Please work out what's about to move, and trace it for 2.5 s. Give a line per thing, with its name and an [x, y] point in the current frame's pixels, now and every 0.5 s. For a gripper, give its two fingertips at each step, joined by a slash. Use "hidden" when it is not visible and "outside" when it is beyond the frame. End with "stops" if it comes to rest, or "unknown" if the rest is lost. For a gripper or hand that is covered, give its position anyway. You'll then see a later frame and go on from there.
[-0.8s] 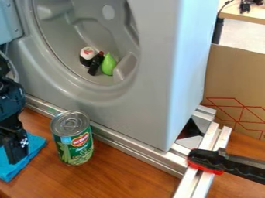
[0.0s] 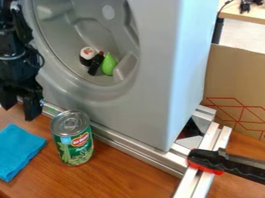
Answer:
green Del Monte can: [72, 138] [72, 138] [72, 138] [78, 142] [88, 157] [90, 170]
black robot gripper: [8, 109]/[30, 120] [18, 107]/[42, 115] [27, 110]/[52, 114] [40, 120]/[64, 124] [68, 134]/[92, 139] [88, 146]/[111, 154]

